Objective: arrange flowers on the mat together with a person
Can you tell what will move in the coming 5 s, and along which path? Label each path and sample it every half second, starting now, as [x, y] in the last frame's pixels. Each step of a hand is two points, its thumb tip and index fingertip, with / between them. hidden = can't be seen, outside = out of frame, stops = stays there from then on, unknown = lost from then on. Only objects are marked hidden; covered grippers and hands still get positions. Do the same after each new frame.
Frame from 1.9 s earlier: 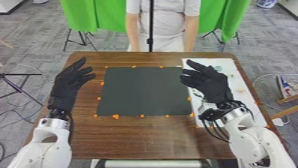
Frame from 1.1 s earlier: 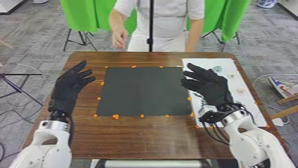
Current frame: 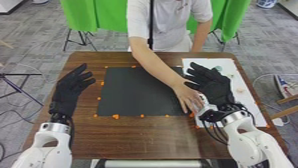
green leafy sprig: [203, 105] [152, 99] [128, 101] [119, 102] stops
right robot hand: [197, 91]/[184, 84] [197, 90]/[183, 83] [196, 90]/[182, 83] [195, 90]/[182, 83] [195, 91]/[182, 83] [195, 91]/[182, 83] [223, 90]/[213, 87] [260, 106]/[258, 96] [261, 115]/[253, 108] [253, 120]/[246, 117] [252, 122]/[247, 119]
person's hand: [203, 99]/[201, 108] [149, 81]/[148, 93] [130, 88]/[127, 97] [121, 90]/[118, 98] [123, 71]/[121, 77] [128, 41]/[125, 45] outside outside outside outside outside

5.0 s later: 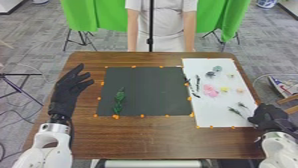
branching sprig with small buds: [244, 112] [241, 108] [230, 90] [184, 77] [150, 87] [138, 99] [138, 101] [138, 102] [139, 102] [141, 103] [142, 103]
right robot hand: [252, 122]/[247, 119] [250, 116]/[245, 113] [241, 98]/[235, 94] [196, 83]/[191, 80] [162, 91]/[157, 89] [150, 102]/[146, 100] [146, 105]/[142, 102] [145, 105]/[139, 100] [142, 106]/[133, 96] [150, 96]/[137, 84] [163, 78]/[149, 68]

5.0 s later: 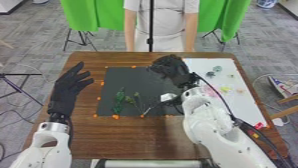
dark green forked sprig: hidden [193, 86] [193, 86] [193, 86] [194, 86] [169, 90] [164, 101] stops
right robot hand: [163, 78]/[149, 68] [193, 82]/[180, 75] [197, 85]/[185, 78] [197, 87]/[185, 80] [196, 88]/[184, 81] [196, 89]/[183, 82] [197, 90]/[184, 83] [204, 88]/[193, 84] [210, 88]/[201, 86] [213, 91]/[205, 89] [216, 95]/[210, 92]
person's hand: outside outside [115, 37]/[110, 43] [164, 66]/[162, 71] [184, 78]/[182, 83] [167, 86]/[165, 89] [161, 89]/[158, 92] [146, 63]/[144, 66] [135, 42]/[133, 46] outside outside

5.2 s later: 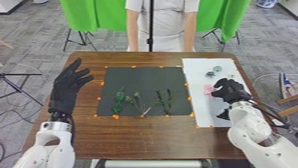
large pink flower: [210, 91] [210, 90] [190, 84] [156, 75] [103, 89] [99, 100] [103, 102] [107, 103] [111, 104] stops
left robot hand: [78, 84]/[93, 77] [77, 84]/[93, 77] [76, 84]/[92, 77] [75, 84]/[90, 77] [79, 78]/[94, 71] [85, 73]/[101, 66] [88, 73]/[103, 66] [86, 75]/[101, 68] [81, 80]/[96, 73] [79, 82]/[94, 75] [78, 84]/[93, 77]
right robot hand: [217, 97]/[211, 94] [214, 96]/[208, 93] [193, 90]/[189, 87] [161, 82]/[157, 77] [108, 93]/[103, 86] [102, 101]/[95, 95] [105, 106]/[98, 94] [110, 100]/[101, 90] [116, 87]/[103, 83] [173, 72]/[159, 70] [194, 87]/[181, 81]

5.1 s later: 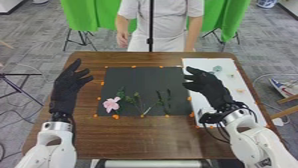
small yellow flower: [224, 89] [224, 89] hidden [123, 72] [122, 79] [121, 84] stops
right robot hand: [196, 91]/[183, 84] [195, 92]/[182, 86] [196, 92]/[183, 86] [195, 91]/[182, 84] [194, 90]/[181, 83] [194, 90]/[181, 83] [213, 90]/[201, 84] [244, 89]/[234, 86] [245, 93]/[237, 90] [242, 94]/[234, 91] [241, 94]/[237, 92]
person's hand: [128, 41]/[126, 46] [184, 64]/[183, 71] [216, 77]/[215, 83] [159, 73]/[158, 77] [121, 77]/[118, 81] [122, 69]/[117, 73] outside outside outside outside outside

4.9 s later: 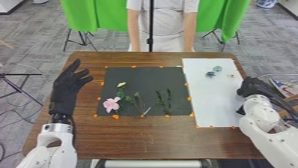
small peach flower: hidden hidden hidden [155, 77] [144, 86] [134, 95] [132, 98] hidden [136, 101] stops
left robot hand: [77, 84]/[93, 78] [77, 84]/[92, 77] [75, 85]/[90, 78] [73, 85]/[88, 79] [73, 84]/[88, 78] [74, 84]/[88, 77] [74, 84]/[89, 77] [74, 84]/[89, 78] [73, 85]/[88, 79] [72, 86]/[87, 80] [70, 87]/[85, 80]
right robot hand: [242, 95]/[237, 92] [241, 93]/[236, 90] [204, 84]/[200, 79] [159, 82]/[155, 76] [147, 89]/[143, 83] [136, 97]/[131, 90] [135, 100]/[127, 92] [137, 99]/[126, 91] [149, 83]/[135, 80] [192, 64]/[178, 63] [202, 80]/[189, 74]

